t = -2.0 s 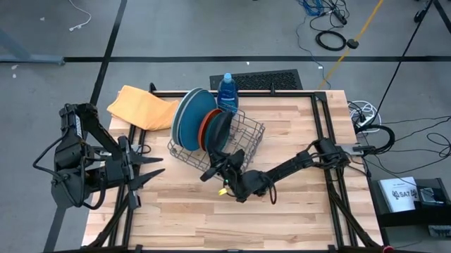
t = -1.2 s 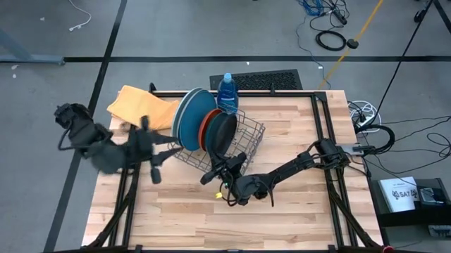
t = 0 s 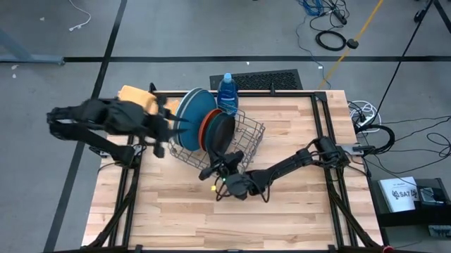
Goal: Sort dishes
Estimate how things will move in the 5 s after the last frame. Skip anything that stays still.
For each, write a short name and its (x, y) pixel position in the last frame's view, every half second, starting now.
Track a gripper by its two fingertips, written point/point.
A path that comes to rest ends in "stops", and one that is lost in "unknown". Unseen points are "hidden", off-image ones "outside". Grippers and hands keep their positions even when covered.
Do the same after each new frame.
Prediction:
robot's left gripper: (190, 122)/(189, 129) (170, 110)/(170, 118) stops
robot's right gripper: (209, 147)/(210, 147) (209, 142)/(209, 142) (210, 143)/(210, 143) (208, 143)/(208, 143) (208, 144)/(209, 144) (207, 145)/(211, 144) (203, 148)/(210, 145) (201, 151)/(208, 148) (201, 154)/(208, 151) (204, 155)/(211, 152) (199, 156)/(206, 152)

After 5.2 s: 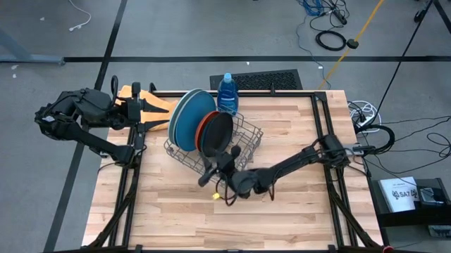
small black plate: (217, 134) (217, 134) (217, 135) (219, 136) (225, 141) (235, 140) (236, 140) (235, 140) (235, 140) (234, 140) (230, 141)
robot's right gripper: (199, 151)/(205, 146) (206, 122)/(206, 122) (212, 124)/(212, 124) (216, 133)/(216, 133) (218, 143)/(218, 143) (222, 149)/(222, 149) (214, 150)/(214, 150) (238, 147)/(239, 136) (250, 141)/(249, 133) (248, 141)/(245, 133) (240, 142)/(238, 139)

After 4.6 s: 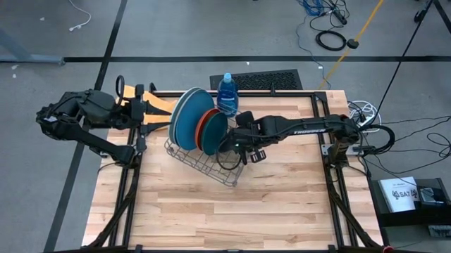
robot's left gripper: (171, 114)/(172, 122) (171, 114)/(172, 122) (171, 114)/(172, 122) (171, 114)/(172, 122) (172, 114)/(172, 122) (163, 114)/(163, 115) (155, 122)/(155, 122) (163, 139)/(163, 139) (173, 148)/(173, 148) stops
robot's right gripper: (246, 141)/(243, 134) (238, 143)/(236, 140) (231, 149)/(229, 146) (230, 151)/(224, 144) (221, 151)/(215, 143) (215, 160)/(215, 159) (206, 144)/(206, 144) (257, 148)/(257, 148) (274, 156)/(274, 156) (274, 156)/(274, 156) (285, 152)/(285, 152)

